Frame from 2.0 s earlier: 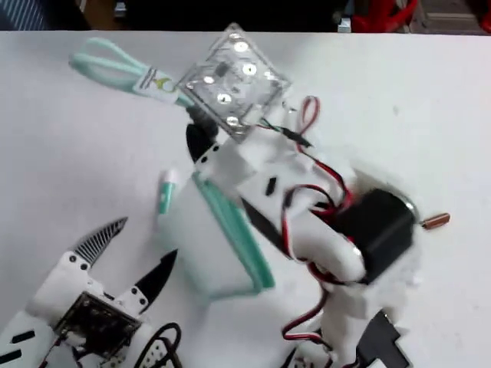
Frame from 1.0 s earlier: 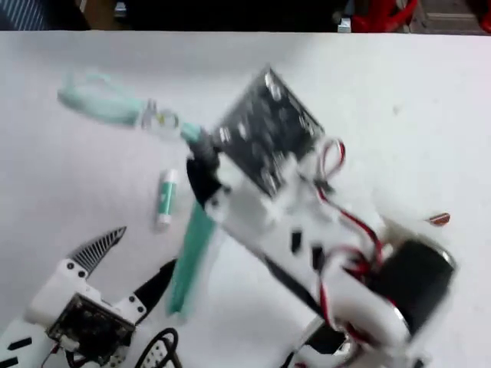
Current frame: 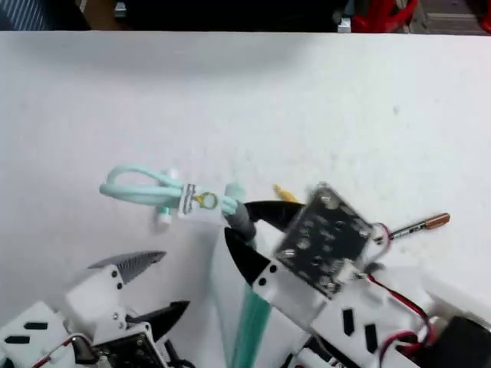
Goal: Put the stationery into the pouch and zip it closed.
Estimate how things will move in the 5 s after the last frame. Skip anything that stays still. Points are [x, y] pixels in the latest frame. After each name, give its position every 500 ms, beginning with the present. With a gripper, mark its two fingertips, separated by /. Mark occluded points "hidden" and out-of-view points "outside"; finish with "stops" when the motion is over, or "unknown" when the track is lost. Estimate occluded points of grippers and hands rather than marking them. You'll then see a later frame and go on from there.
mint mesh zipper pouch: [242, 279] [225, 219] [244, 160] [253, 165] [263, 130] [231, 164] [229, 164] [234, 163] [230, 161] [217, 148] [218, 167]
green and white glue stick: [166, 198] [166, 198] [166, 198] [166, 198] [166, 198] [166, 198] [166, 198] [166, 198] [166, 198] [156, 195] [138, 194]
left gripper: [166, 252]/[190, 301] [155, 253]/[191, 298] [161, 240]/[202, 283] [168, 224]/[212, 265] [175, 191]/[220, 223] [166, 191]/[210, 221] [174, 201]/[221, 229] [181, 192]/[236, 228] [212, 179]/[254, 200] [193, 166]/[208, 171] [196, 185]/[210, 190]
right gripper: [225, 227]/[243, 203] [226, 123]/[248, 110] [249, 52]/[273, 48] [284, 20]/[310, 23] [290, 12]/[317, 16] [238, 53]/[262, 53] [224, 60]/[249, 57] [232, 55]/[257, 54] [230, 67]/[253, 64] [261, 85]/[283, 81] [243, 97]/[264, 91]

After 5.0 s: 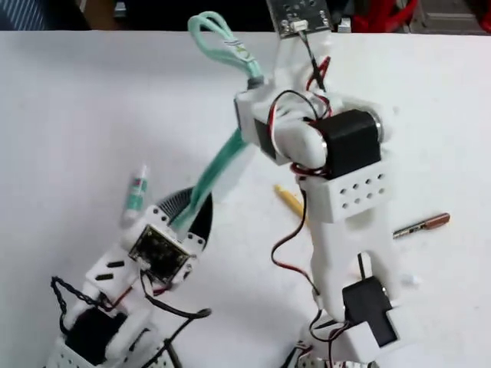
mint mesh zipper pouch: [219, 169] [215, 166] [200, 160] [193, 162] [194, 162] [195, 161] [195, 161] [151, 168] [77, 181] [2, 193] [2, 197]
left gripper: [196, 186]/[210, 191] [188, 169]/[222, 181] [182, 175]/[199, 176] [179, 177]/[195, 180] [179, 177]/[195, 180] [179, 177]/[195, 180] [181, 177]/[197, 180] [139, 181]/[154, 183] [70, 187]/[83, 187] [0, 193]/[11, 192] [0, 197]/[5, 193]
right gripper: [242, 98]/[262, 92] [229, 101]/[250, 94] [195, 119]/[214, 109] [147, 158]/[167, 143] [124, 186]/[143, 168] [115, 185]/[142, 166] [134, 142]/[180, 121] [143, 135]/[192, 116] [145, 152]/[187, 136] [147, 169]/[182, 156] [136, 181]/[163, 174]

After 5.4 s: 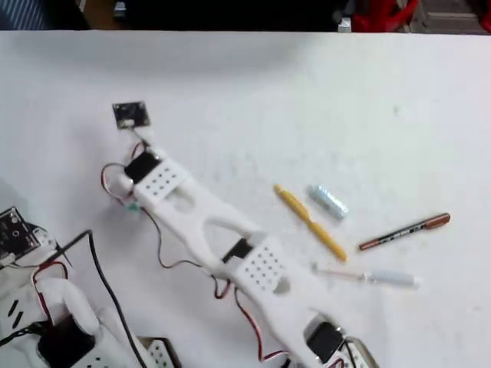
mint mesh zipper pouch: [2, 201] [2, 201] [39, 172] [118, 140] [189, 134] [214, 150] [213, 158] [211, 162] [211, 165] stops
green and white glue stick: [137, 194] [147, 185] [188, 150] [258, 101] [288, 69] [255, 59] [241, 54] [244, 83] [229, 116] hidden hidden
left gripper: [0, 199]/[0, 195] [0, 199]/[0, 195] [29, 187]/[42, 184] [98, 160]/[119, 162] [167, 148]/[186, 154] [193, 161]/[212, 168] [192, 166]/[211, 174] [192, 156]/[230, 184] [192, 164]/[217, 179] [191, 166]/[212, 177] [190, 162]/[227, 186]
right gripper: [127, 191]/[148, 189] [138, 183]/[156, 180] [178, 145]/[197, 142] [243, 99]/[269, 93] [269, 71]/[301, 62] [240, 60]/[268, 50] [226, 54]/[252, 45] [229, 83]/[255, 76] [215, 116]/[241, 109] [219, 88]/[260, 72] [227, 91]/[254, 83]

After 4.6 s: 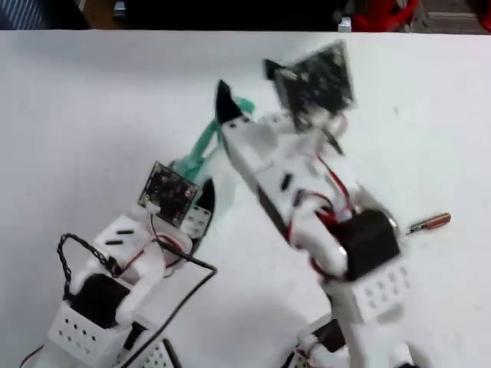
mint mesh zipper pouch: [211, 166] [210, 167] [211, 165] [207, 166] [202, 167] [196, 168] stops
light blue eraser: hidden hidden [328, 202] hidden hidden hidden hidden hidden [328, 202] [297, 161] [258, 110]
left gripper: [191, 166]/[212, 177] [190, 161]/[231, 189] [181, 157]/[227, 184] [174, 154]/[221, 179] [167, 152]/[217, 176] [161, 150]/[213, 172] [159, 149]/[212, 171] [159, 149]/[212, 170] [159, 149]/[212, 170] [161, 149]/[213, 171] [163, 149]/[215, 173]
right gripper: [221, 79]/[266, 61] [228, 94]/[251, 88] [301, 130]/[322, 129] [313, 150]/[337, 148] [307, 164]/[332, 160] [301, 177]/[328, 172] [304, 186]/[329, 179] [309, 193]/[331, 185] [314, 200]/[333, 191] [281, 158]/[303, 147] [240, 103]/[264, 91]

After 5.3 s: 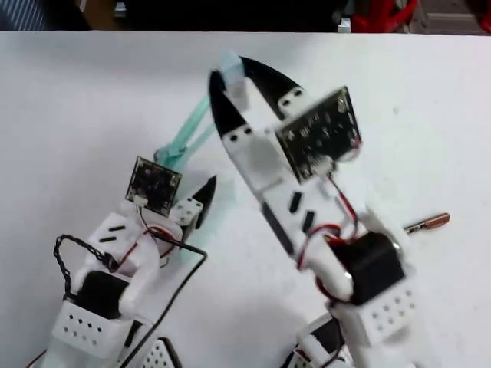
mint mesh zipper pouch: [197, 168] [197, 168] [197, 168] [197, 168] [195, 173] [194, 178] stops
light blue eraser: [235, 79] [215, 75] [213, 90] hidden hidden hidden hidden hidden hidden hidden hidden
yellow pen: hidden hidden hidden hidden hidden [310, 222] [320, 209] [332, 192] [263, 146] [194, 100] hidden
left gripper: [165, 149]/[216, 175] [165, 149]/[216, 175] [165, 149]/[216, 175] [165, 150]/[217, 176] [160, 159]/[214, 178] [156, 168]/[212, 179] stops
right gripper: [215, 71]/[241, 57] [198, 66]/[222, 59] [198, 84]/[221, 77] [242, 86]/[293, 66] [261, 142]/[298, 126] [279, 197]/[304, 185] [296, 192]/[314, 183] [313, 170]/[327, 165] [247, 118]/[264, 113] [181, 66]/[201, 60] [223, 69]/[241, 64]

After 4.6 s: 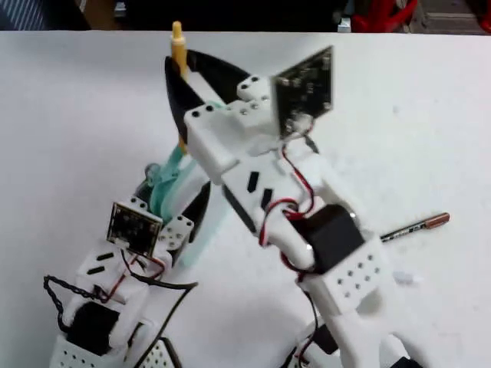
brown marker: [405, 232] [405, 232] [405, 232] [405, 232] [405, 232] [413, 219] [360, 176] [262, 119] [184, 84] [184, 119] hidden
right gripper: [168, 56]/[188, 50] [236, 72]/[254, 68] [304, 88]/[321, 85] [380, 126]/[397, 126] [417, 202]/[432, 213] [421, 203]/[431, 213] [363, 156]/[375, 160] [257, 94]/[274, 94] [171, 60]/[192, 56] [182, 101]/[216, 93] [260, 113]/[305, 109]

